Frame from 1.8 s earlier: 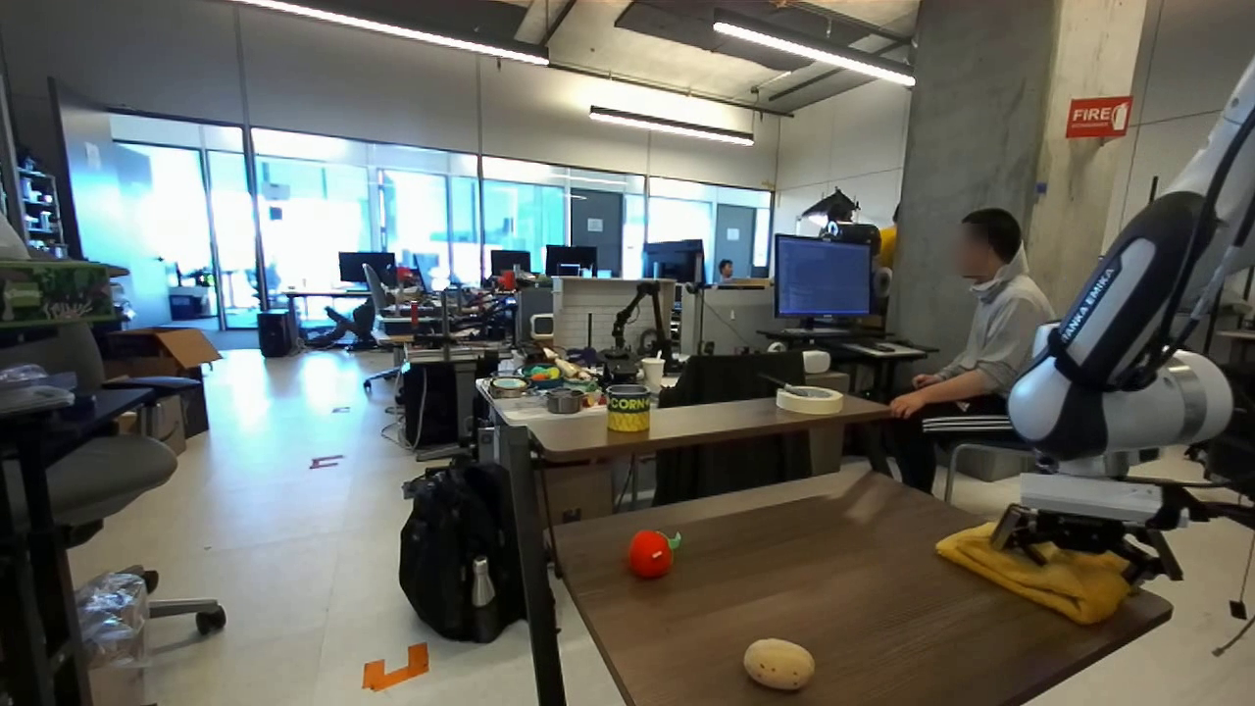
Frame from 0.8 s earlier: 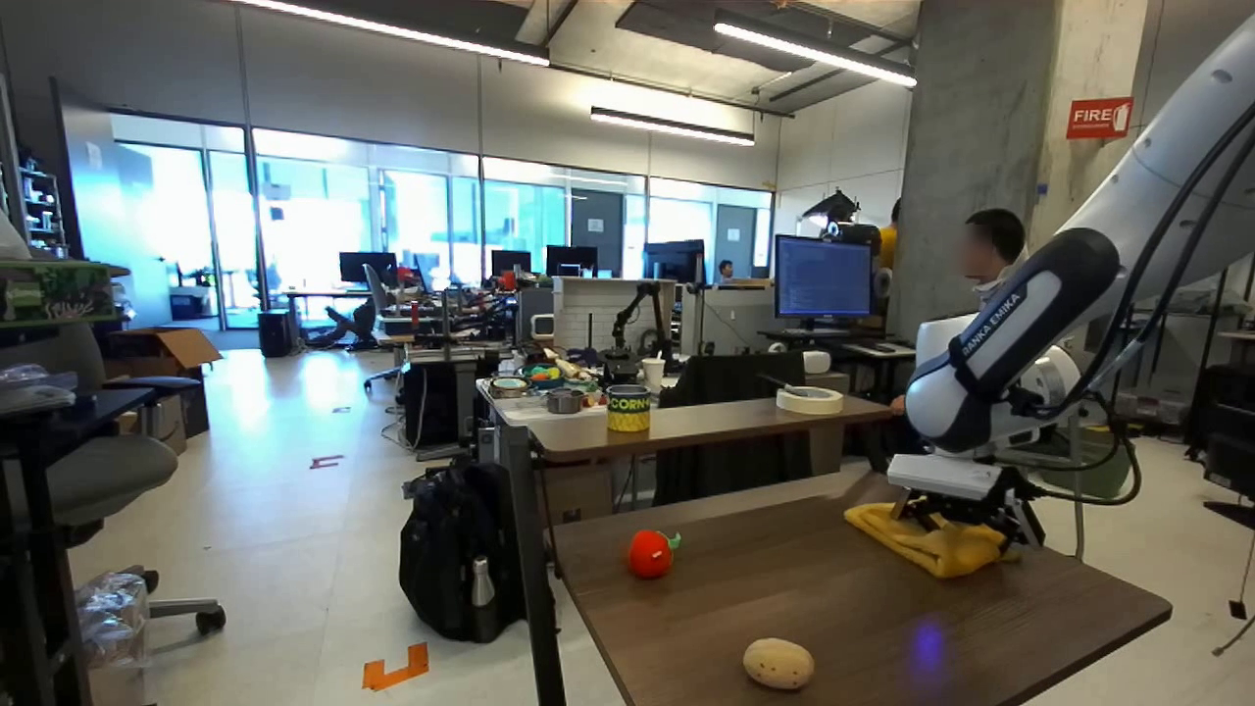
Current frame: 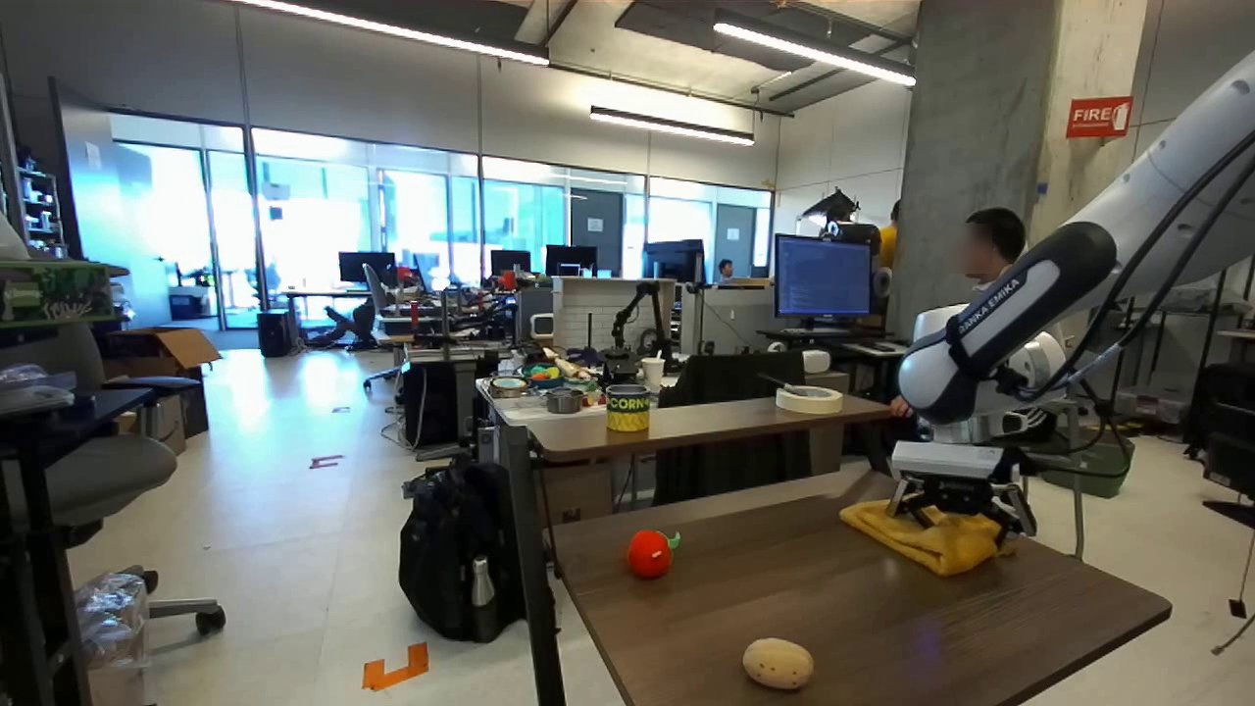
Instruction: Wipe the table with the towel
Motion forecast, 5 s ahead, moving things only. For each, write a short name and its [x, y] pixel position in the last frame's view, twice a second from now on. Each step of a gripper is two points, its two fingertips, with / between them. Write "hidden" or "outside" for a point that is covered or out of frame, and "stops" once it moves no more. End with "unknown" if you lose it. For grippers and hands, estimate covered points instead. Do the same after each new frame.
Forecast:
yellow towel: [926, 535] [927, 552] [928, 553] [919, 549] [865, 538] [801, 552] [846, 549] [946, 535] [940, 532] [937, 530] [882, 536]
gripper: [1000, 560]/[928, 549] [1000, 558]/[929, 556] [1012, 560]/[942, 563] [993, 562]/[921, 560] [937, 543]/[869, 535] [868, 570]/[798, 566] [914, 552]/[846, 553] [1031, 527]/[960, 534] [944, 513]/[878, 516] [960, 543]/[894, 542] [879, 539]/[817, 530]

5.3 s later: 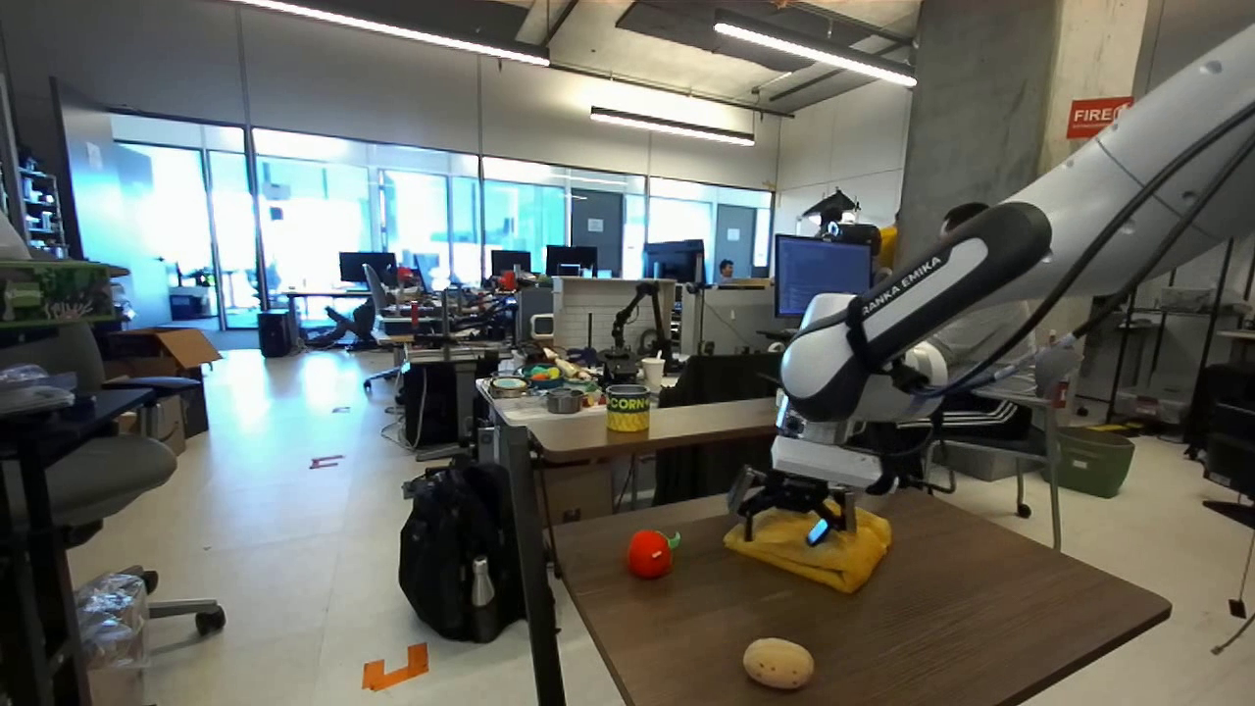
yellow towel: [812, 545] [775, 613] [839, 614] [911, 610] [978, 604] [1016, 589] [1038, 578] [957, 590] [876, 602] stops
gripper: [812, 556]/[750, 544] [777, 632]/[702, 621] [871, 576]/[804, 566] [968, 569]/[898, 563] [967, 635]/[895, 643] [1020, 598]/[949, 608] [1035, 578]/[964, 587] [931, 612]/[860, 622] [873, 587]/[804, 599] [847, 471]/[785, 477] [838, 477]/[776, 483]

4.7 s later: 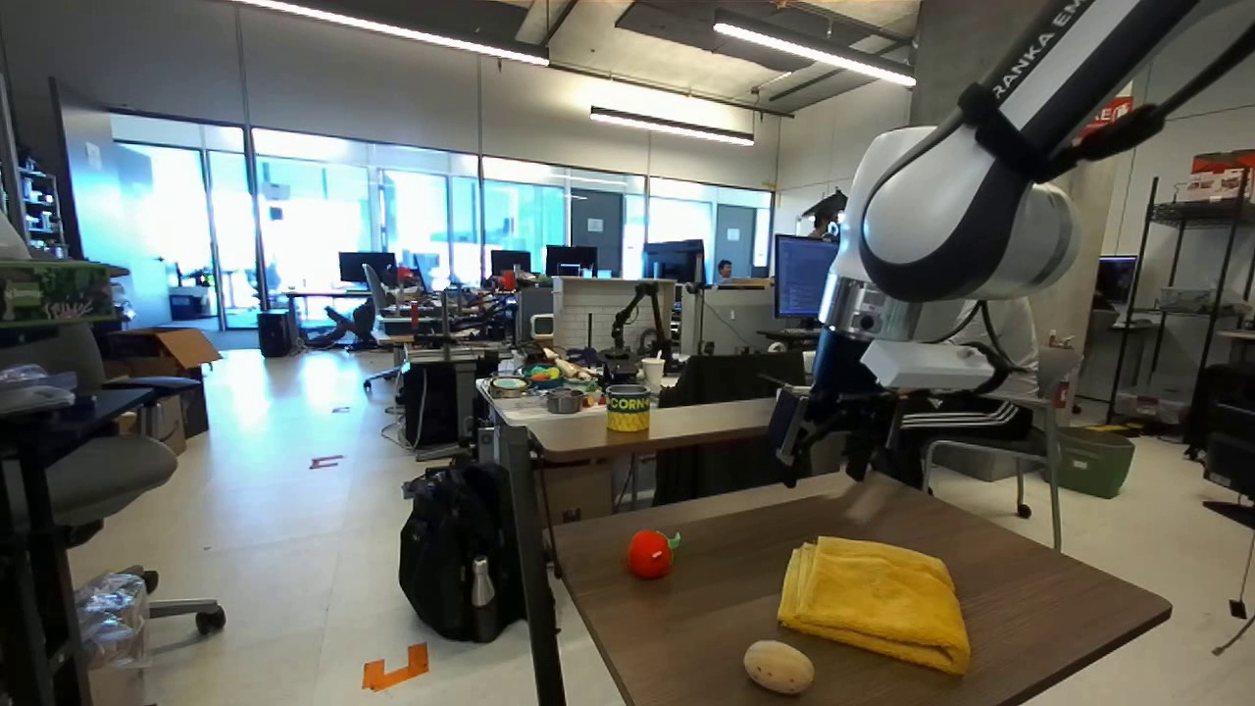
red toy tomato: [651, 553] [651, 553] [651, 553] [651, 553] [650, 549] [673, 527] [804, 461] [930, 470] [947, 512] stops
gripper: [851, 476]/[789, 483] [809, 473]/[748, 479] [738, 504]/[676, 508] [697, 531]/[635, 534] [682, 558]/[639, 560] [662, 525]/[656, 526] [821, 461]/[819, 461] [941, 471]/[938, 472] [954, 518]/[949, 518] [920, 485]/[872, 489] [828, 484]/[759, 482]

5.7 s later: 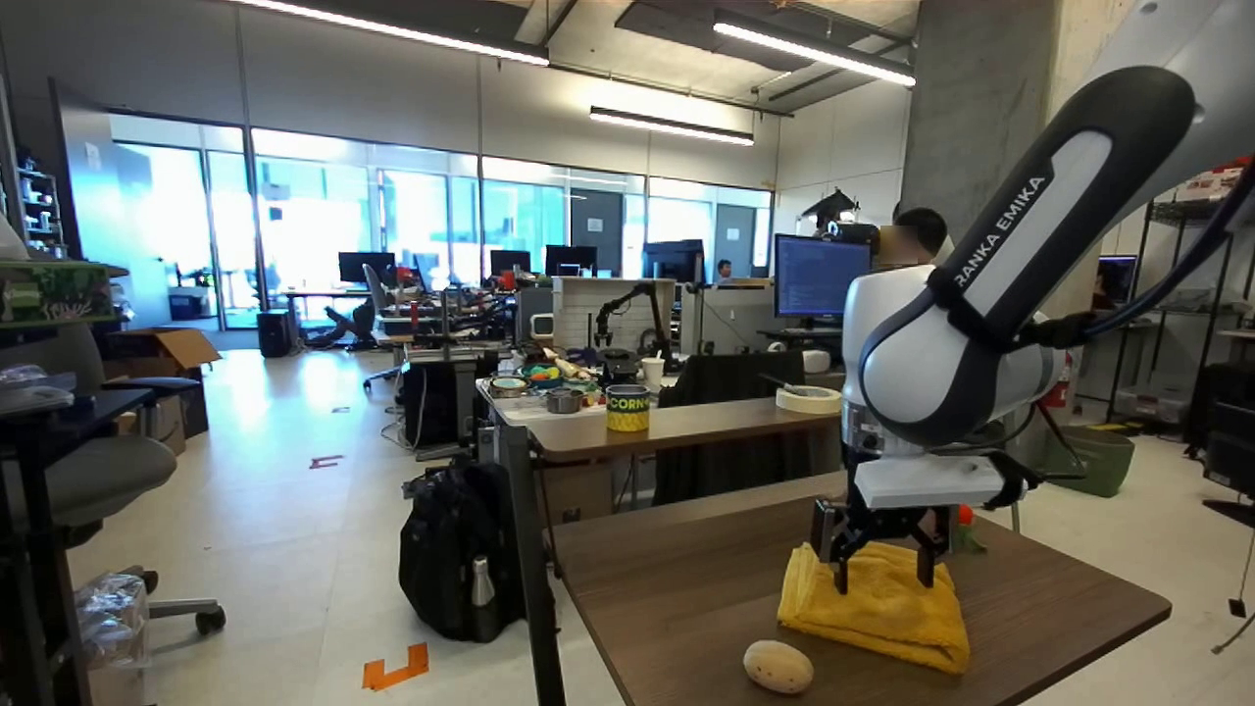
yellow towel: [876, 602] [878, 602] [896, 604] [860, 599] [821, 593] [793, 583] [808, 578] [816, 578] [809, 572] [760, 571] [754, 559]
gripper: [921, 581]/[845, 588] [923, 582]/[847, 588] [960, 614]/[881, 622] [930, 604]/[851, 609] [887, 599]/[812, 604] [849, 590]/[775, 597] [865, 553]/[802, 571] [863, 549]/[809, 573] [868, 562]/[810, 582] [813, 559]/[752, 571] [787, 575]/[722, 583]

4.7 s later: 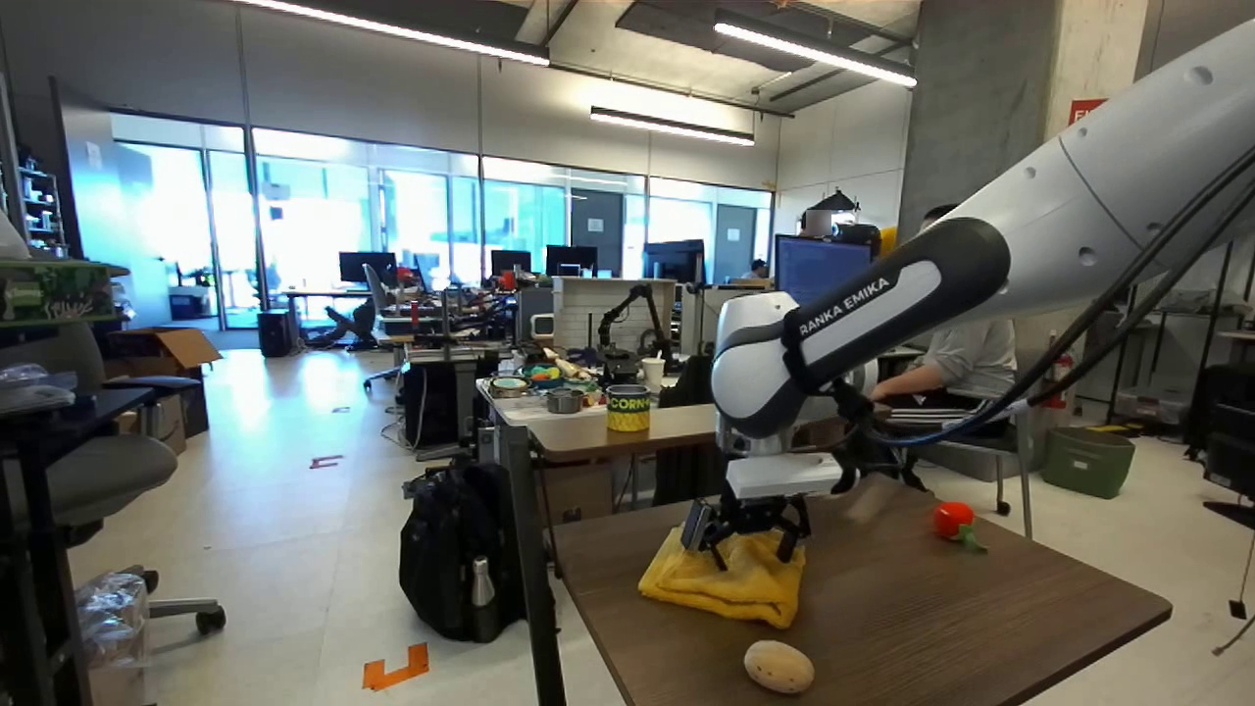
yellow towel: [726, 573] [779, 547] [812, 538] [746, 564] [764, 560] [789, 547] [749, 561] [759, 558] [834, 537] [851, 558] [868, 580]
gripper: [784, 571]/[720, 581] [828, 555]/[765, 558] [878, 545]/[815, 542] [790, 577]/[722, 580] [819, 567]/[751, 568] [880, 546]/[815, 542] [795, 575]/[726, 574] [825, 560]/[758, 559] [878, 542]/[813, 537] [809, 572]/[739, 574] [923, 580]/[850, 598]

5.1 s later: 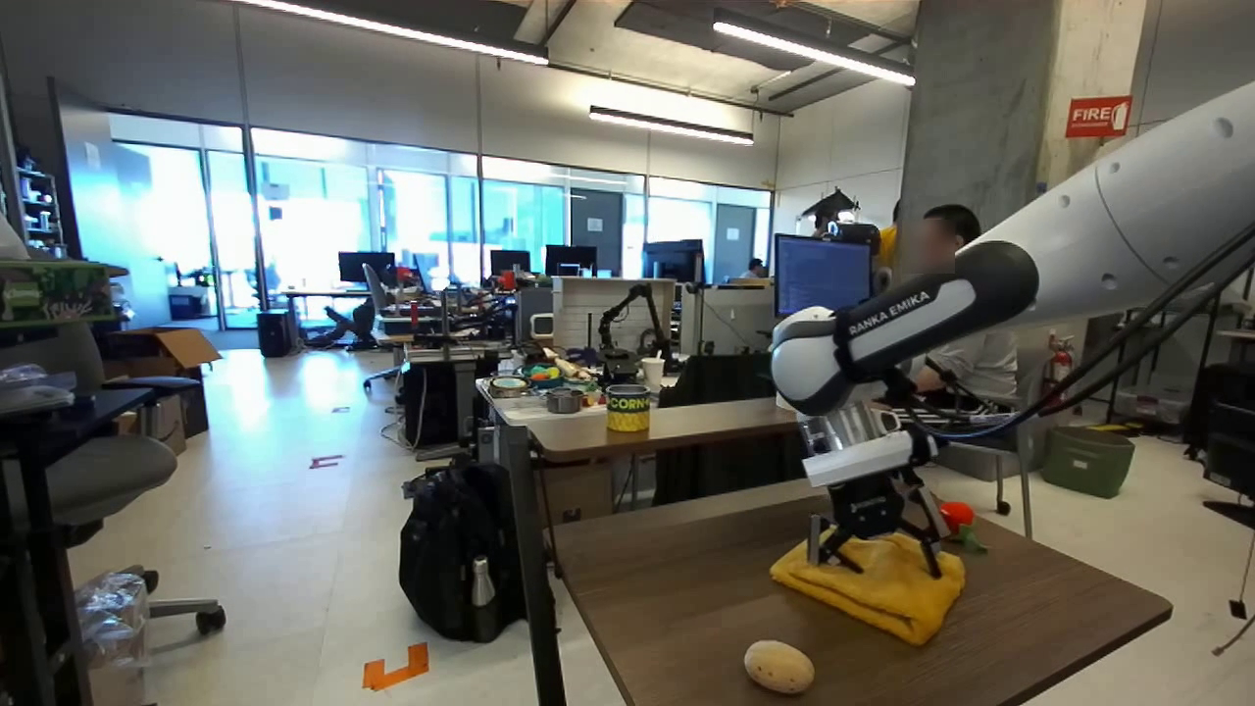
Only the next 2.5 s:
yellow towel: [871, 582] [863, 596] [854, 609] [841, 607] [816, 576] [802, 559]
gripper: [936, 575]/[864, 594] [963, 564]/[893, 585] [879, 600]/[815, 636] [925, 580]/[865, 618] [923, 553]/[864, 581] [798, 496]/[738, 507]

